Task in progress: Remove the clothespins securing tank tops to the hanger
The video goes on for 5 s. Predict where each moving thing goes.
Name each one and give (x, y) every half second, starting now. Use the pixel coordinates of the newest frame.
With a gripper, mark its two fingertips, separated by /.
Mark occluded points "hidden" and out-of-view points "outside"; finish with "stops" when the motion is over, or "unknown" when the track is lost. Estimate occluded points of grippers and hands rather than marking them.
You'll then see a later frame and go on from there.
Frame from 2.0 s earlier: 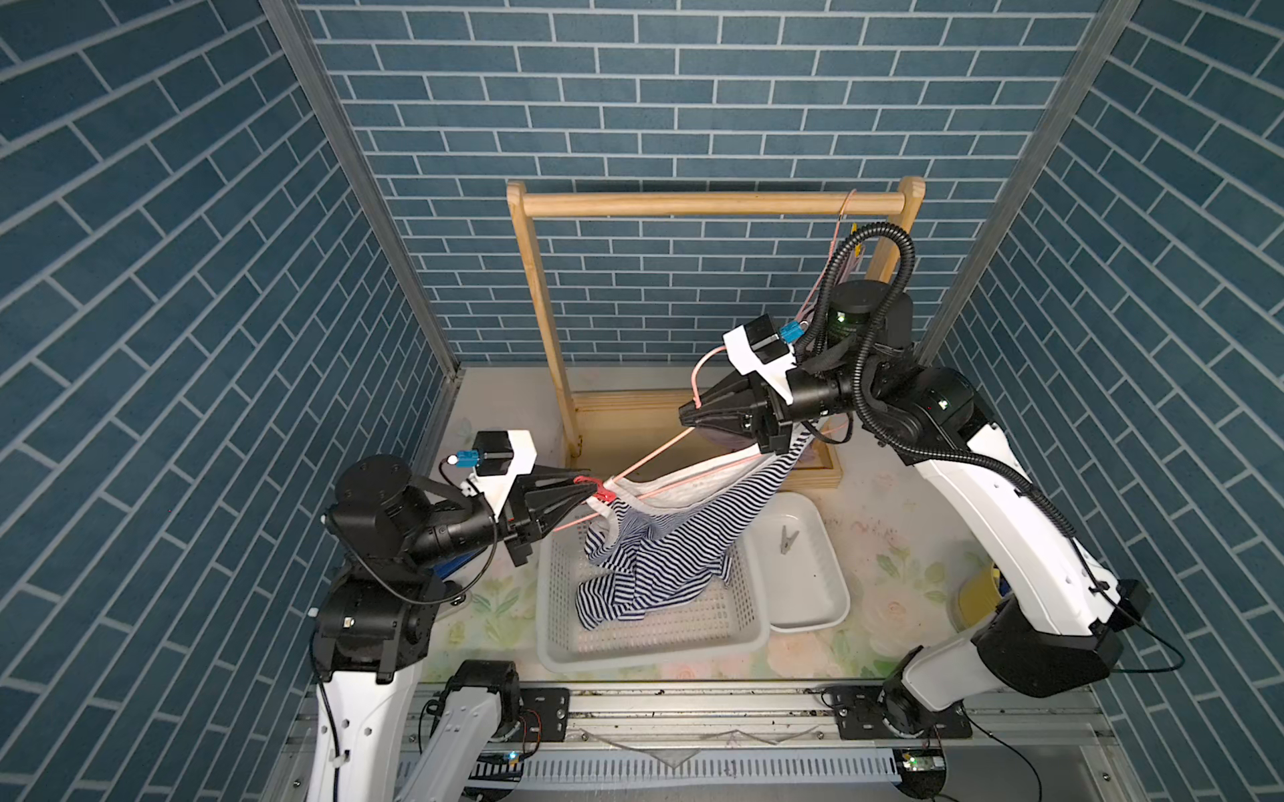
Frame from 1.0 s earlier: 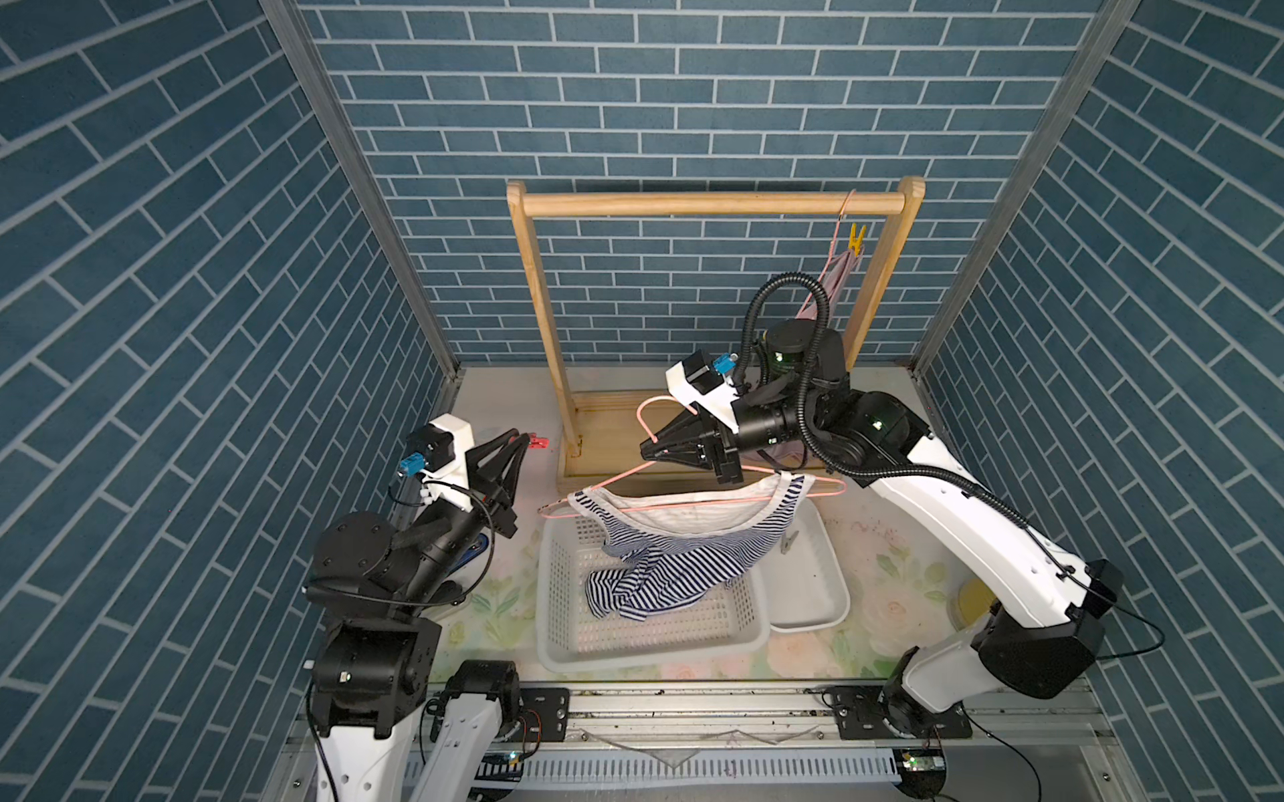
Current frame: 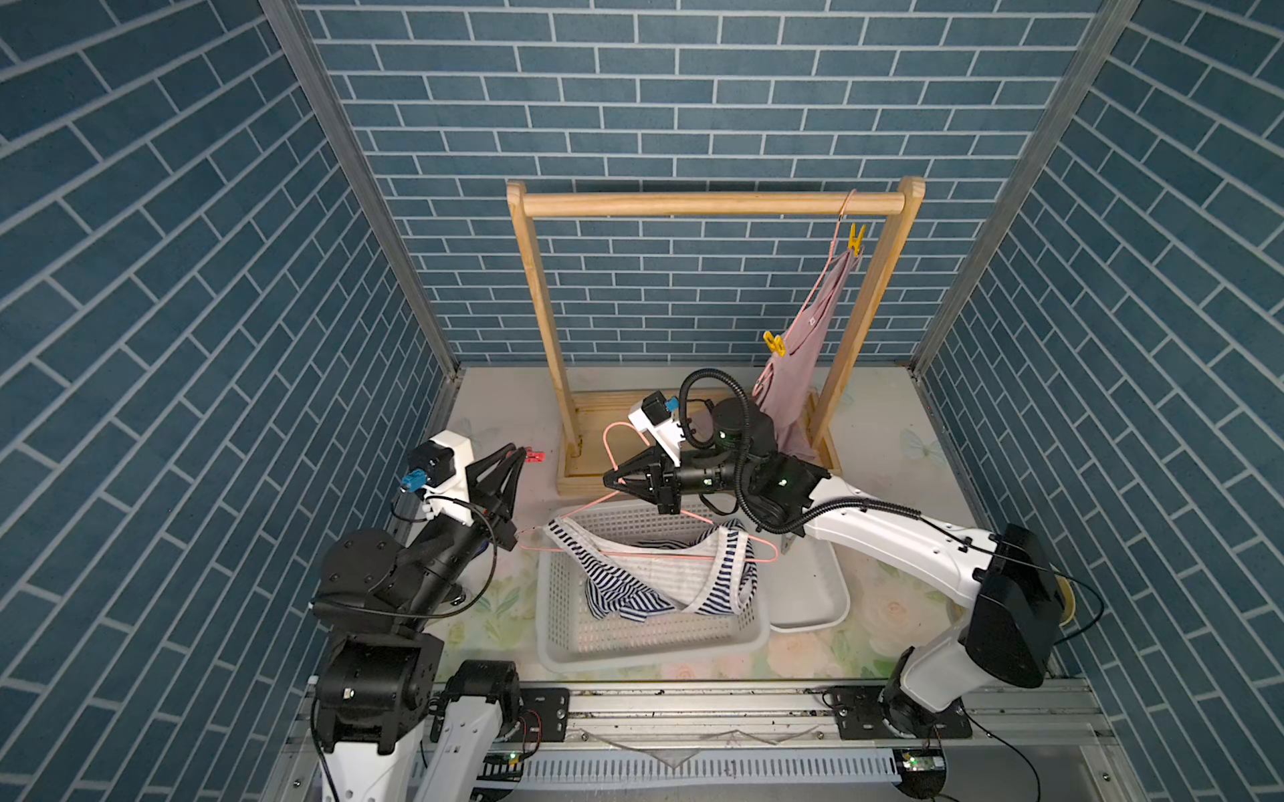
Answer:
red clothespin: (532, 455) (538, 456) (544, 458) (550, 459) (586, 462) (623, 465) (648, 472) (664, 484) (670, 484) (669, 476) (667, 473)
pink wire hanger: (646, 519) (643, 537) (639, 554) (636, 571) stops
robot's left gripper: (517, 446)/(525, 450) (518, 451)/(527, 455) (529, 450)/(537, 453) (538, 449)/(545, 452) (572, 449)/(577, 453) (616, 448)/(622, 453) (642, 453)/(646, 458) (663, 469)/(666, 476) (666, 471)/(669, 478) (672, 466)/(674, 473) (663, 445)/(680, 489)
robot's right gripper: (604, 482)/(605, 480) (603, 499)/(604, 497) (621, 510)/(628, 503) (640, 523)/(653, 511) (650, 489)/(664, 459) (653, 491)/(665, 458) (667, 503)/(675, 467) (678, 495)/(671, 458) (671, 496)/(666, 466) (669, 491)/(664, 473) (667, 486)/(665, 478)

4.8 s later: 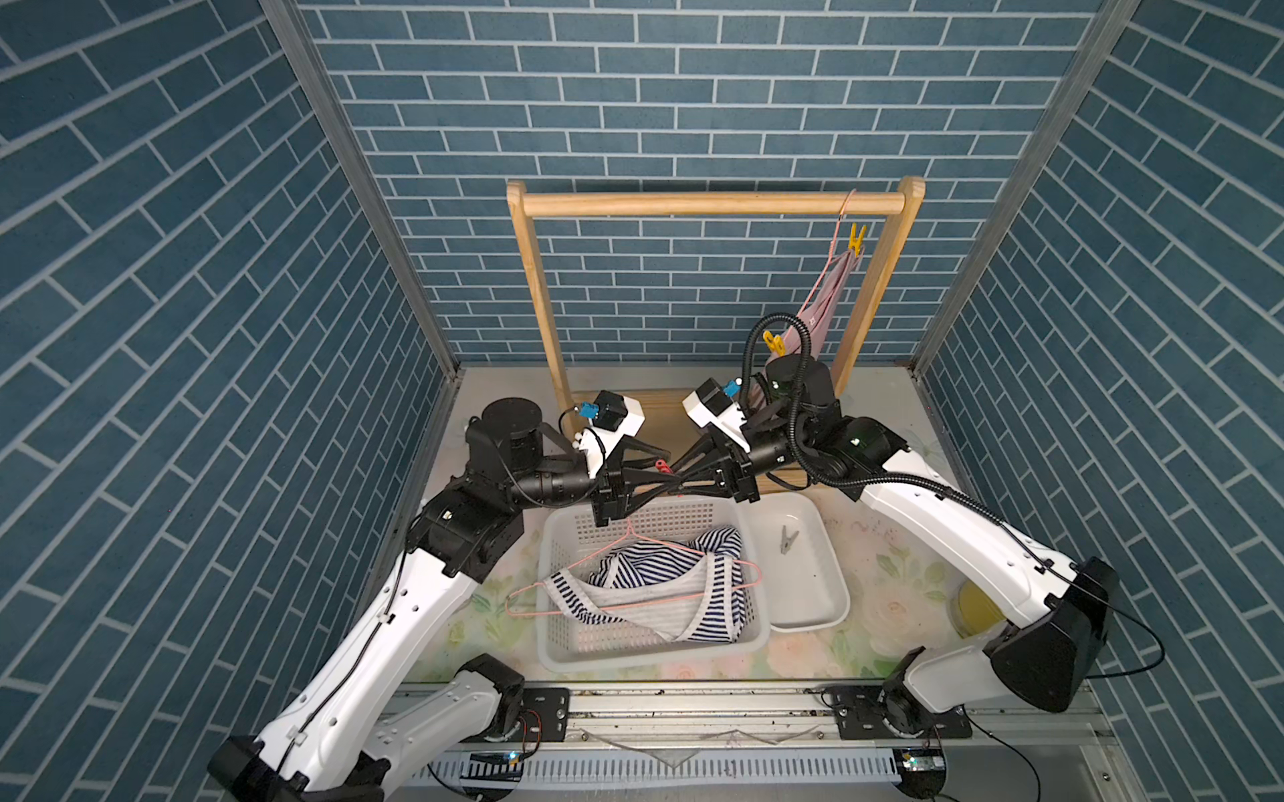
red clothespin: (664, 469) (672, 479) (725, 500) (775, 512) (790, 517) (788, 526) hidden hidden hidden (776, 549) (776, 549)
pink wire hanger: (636, 571) (636, 571) (636, 571) (636, 571) (636, 571) (636, 571) (636, 571) (634, 571) (630, 569) (626, 565) (623, 547)
robot's left gripper: (669, 457)/(678, 481) (632, 446)/(661, 496) (620, 470)/(653, 501) (603, 490)/(642, 501) (595, 500)/(636, 503) (601, 511)/(637, 512) (611, 516)/(644, 517) (614, 519)/(640, 520) (624, 517)/(637, 517) (631, 509)/(635, 509) (633, 484)/(636, 483)
robot's right gripper: (668, 487)/(665, 480) (672, 492)/(672, 484) (719, 509)/(722, 501) (777, 524)/(784, 522) (787, 524)/(796, 523) (788, 533)/(796, 532) (781, 542)/(789, 541) (776, 542)/(785, 541) (764, 541)/(797, 538) (766, 533)/(799, 530) (767, 528)/(800, 526)

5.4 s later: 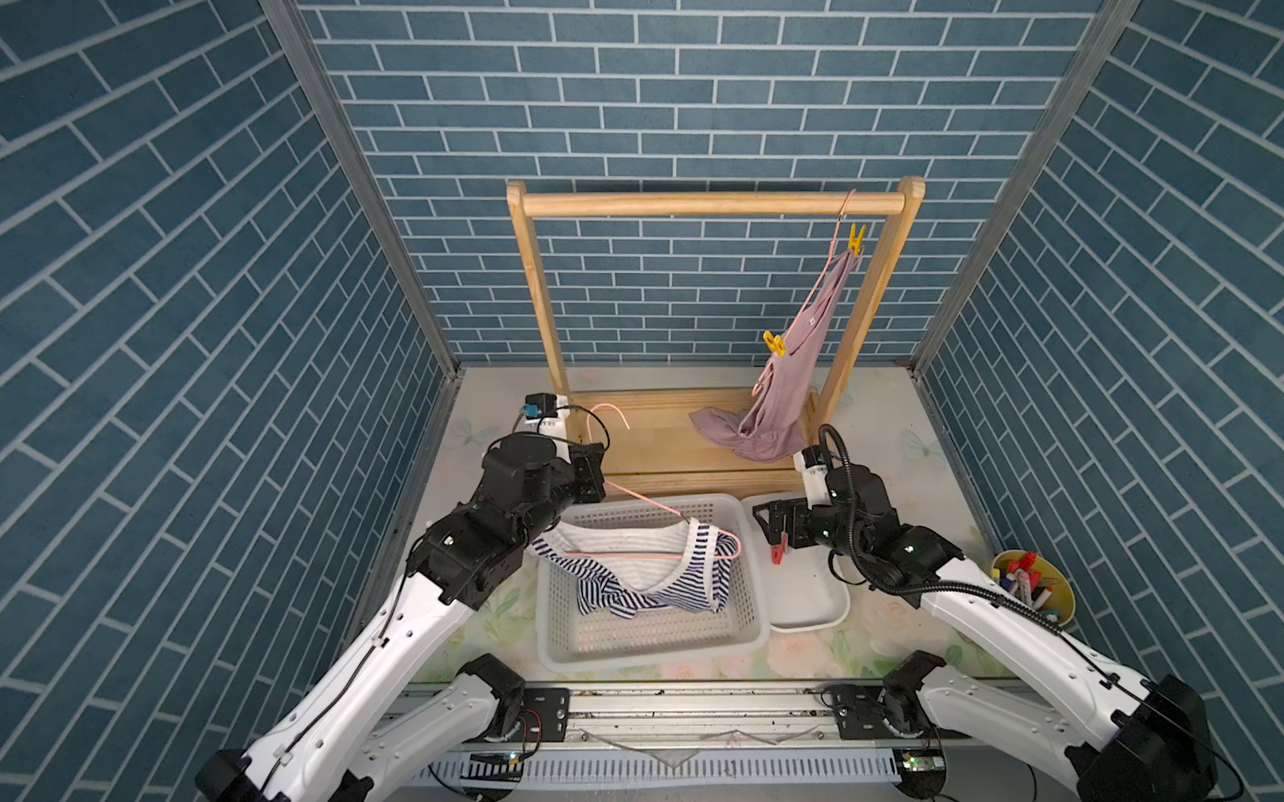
pink wire hanger: (610, 519) (584, 461) (591, 444) (593, 440) (593, 437) (595, 438) (598, 438) (629, 414) (645, 403) (652, 397) (648, 410)
navy and white striped tank top: (638, 567) (628, 545) (628, 536) (629, 534) (630, 532) (635, 530) (640, 528) (632, 532) stops
robot's left gripper: (600, 448)/(603, 448) (560, 389)/(564, 389) (571, 368)/(576, 368) (572, 360)/(577, 359) (568, 359)/(573, 358) (568, 361)/(573, 360) (579, 361)/(583, 361) (608, 321)/(613, 321) (652, 315)/(657, 316) (662, 309)/(668, 310) (662, 323)/(668, 324)
robot's right gripper: (755, 510)/(798, 505) (726, 512)/(767, 487) (698, 507)/(742, 471) (679, 499)/(725, 465) (692, 469)/(701, 463) (734, 463)/(740, 460) (761, 459)/(763, 459) (731, 506)/(750, 494) (741, 522)/(778, 495) (700, 556)/(736, 516) (652, 546)/(691, 497)

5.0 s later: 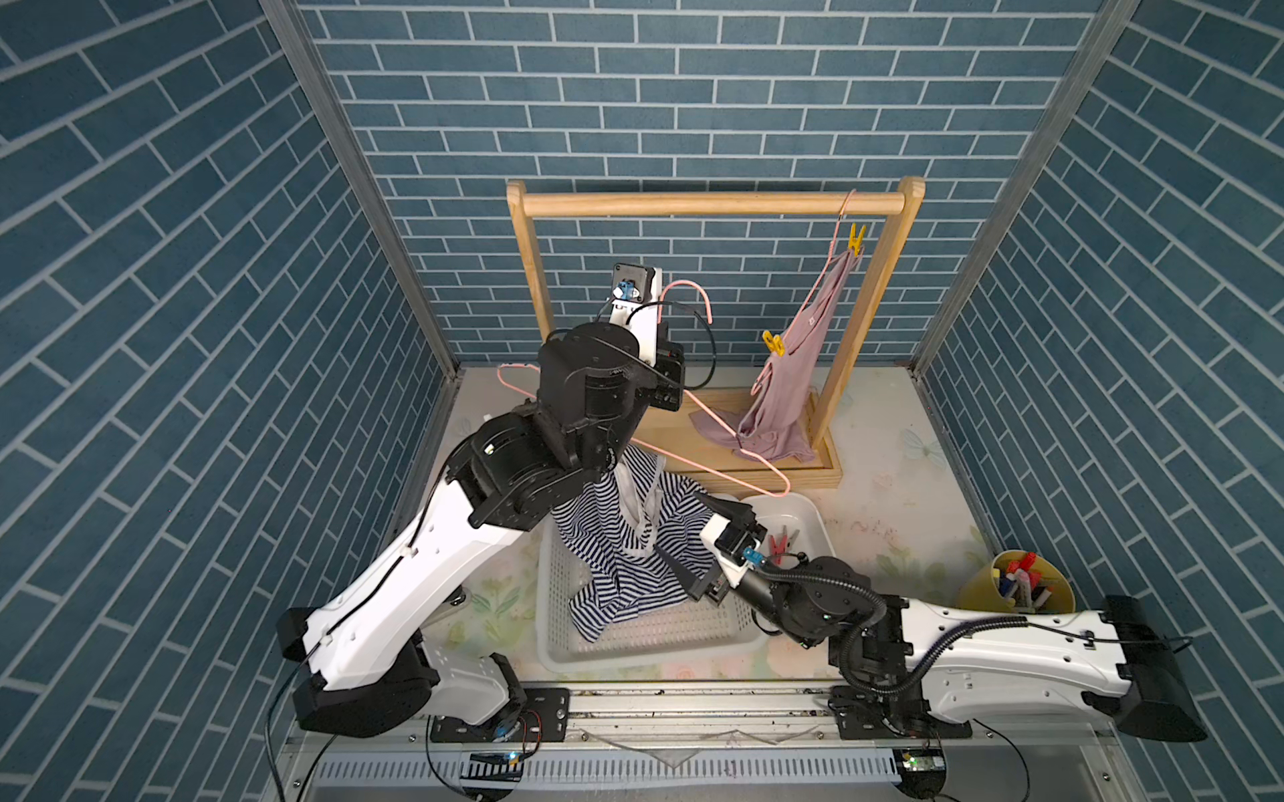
pink wire hanger: (648, 411) (632, 419) (642, 450) (665, 481) (660, 460) (650, 433) (652, 433) (653, 433) (647, 426) (637, 414) (620, 404)
navy and white striped tank top: (632, 539) (630, 546) (635, 557) (646, 574) (644, 573) (640, 570) (640, 570) (640, 571) (640, 572) (640, 580) (642, 583)
robot's left gripper: (661, 325)/(666, 326) (652, 340)/(657, 341) (674, 375)/(679, 377) (692, 409)/(696, 412) (666, 394)/(671, 397) (661, 340)/(666, 343) (673, 336)/(677, 338) (676, 339)/(680, 341) (666, 333)/(670, 335) (654, 334)/(659, 336) (631, 314)/(635, 316)
robot's right gripper: (657, 543)/(695, 494) (716, 488)/(753, 448) (719, 461)/(749, 431) (692, 435)/(715, 406) (675, 436)/(700, 401) (699, 464)/(717, 420) (651, 524)/(657, 476) (628, 538)/(632, 502) (626, 516)/(626, 514) (622, 543)/(622, 541) (637, 554)/(637, 552)

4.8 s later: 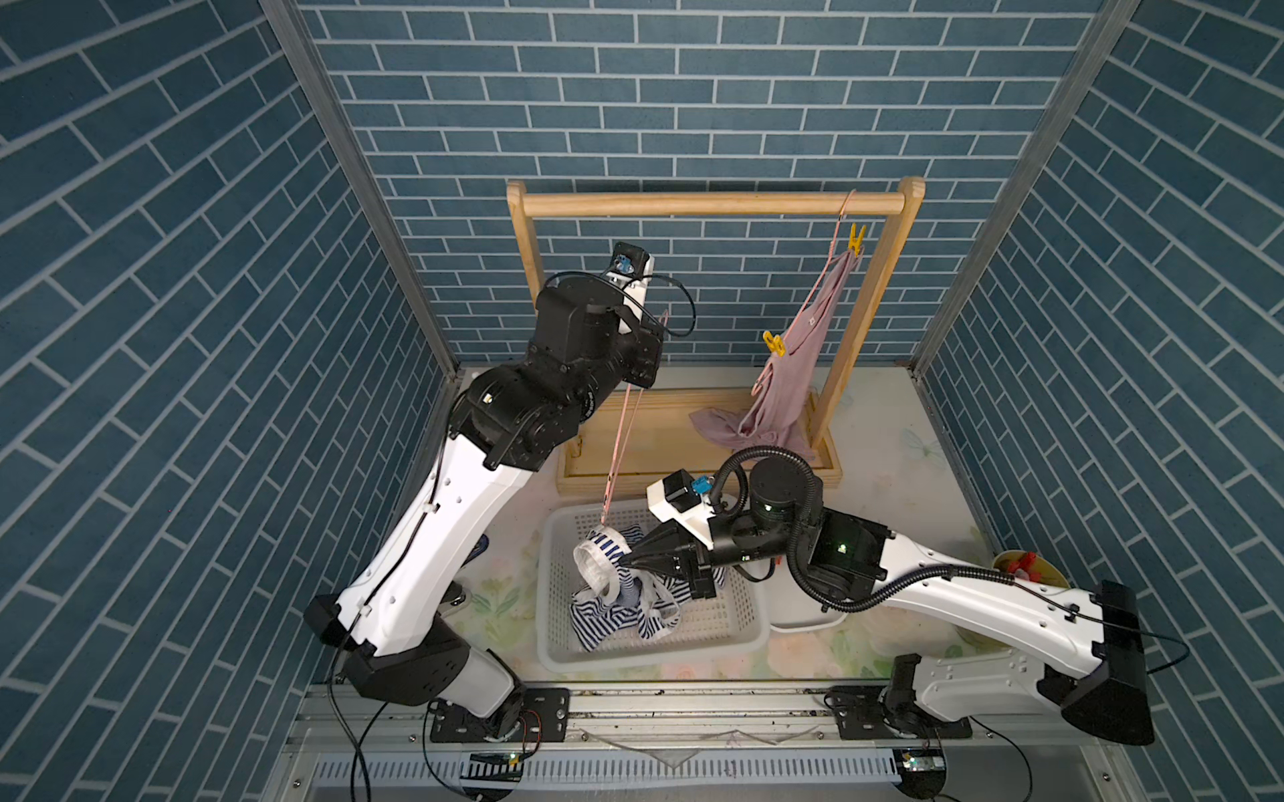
pink wire hanger: (630, 405) (604, 403) (602, 411) (611, 407) (621, 404) (628, 399) (630, 391) (626, 373) (622, 336) (635, 311) (651, 290)
robot's left gripper: (641, 319)/(645, 320) (604, 308)/(609, 310) (605, 320)/(610, 321) (608, 332)/(613, 334) (616, 324)/(621, 325) (617, 315)/(622, 315) (618, 309)/(622, 309) (605, 301)/(610, 302) (595, 294)/(602, 294) (561, 323)/(632, 327) (523, 376)/(594, 380)
robot's right gripper: (620, 561)/(620, 559) (662, 516)/(662, 515) (663, 551)/(664, 550) (677, 541)/(697, 520) (674, 510)/(694, 483) (631, 476)/(649, 455) (617, 466)/(632, 449) (609, 469)/(620, 458) (616, 462)/(618, 461) (628, 443)/(629, 442) (663, 394)/(664, 394)

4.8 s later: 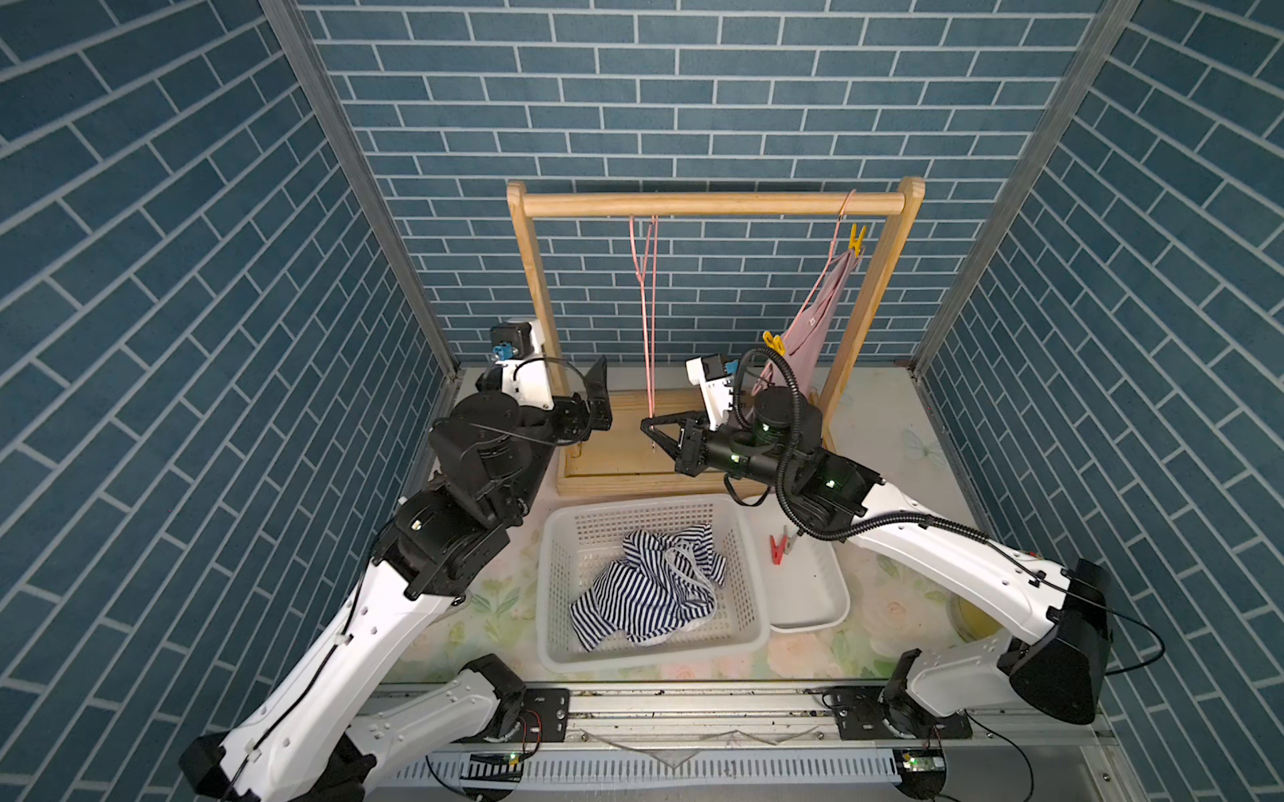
pink wire hanger: (646, 297) (657, 282) (662, 271) (656, 284) (657, 298) (662, 297) (666, 307) stops
robot's left gripper: (532, 356)/(603, 359) (545, 402)/(611, 411) (547, 415)/(611, 424) (555, 416)/(618, 425) (562, 416)/(624, 425) (563, 417)/(625, 426) (573, 412)/(634, 426) (615, 388)/(672, 415) (699, 364)/(752, 406) (728, 358)/(779, 398) (743, 340)/(795, 376)
robot's right gripper: (644, 423)/(645, 422) (669, 367)/(670, 367) (652, 358)/(653, 358) (641, 360)/(641, 361) (648, 376)/(649, 377) (650, 399)/(667, 397) (701, 449)/(724, 436) (760, 467)/(793, 454) (786, 471)/(820, 469) (805, 461)/(832, 466) (831, 443)/(851, 451)

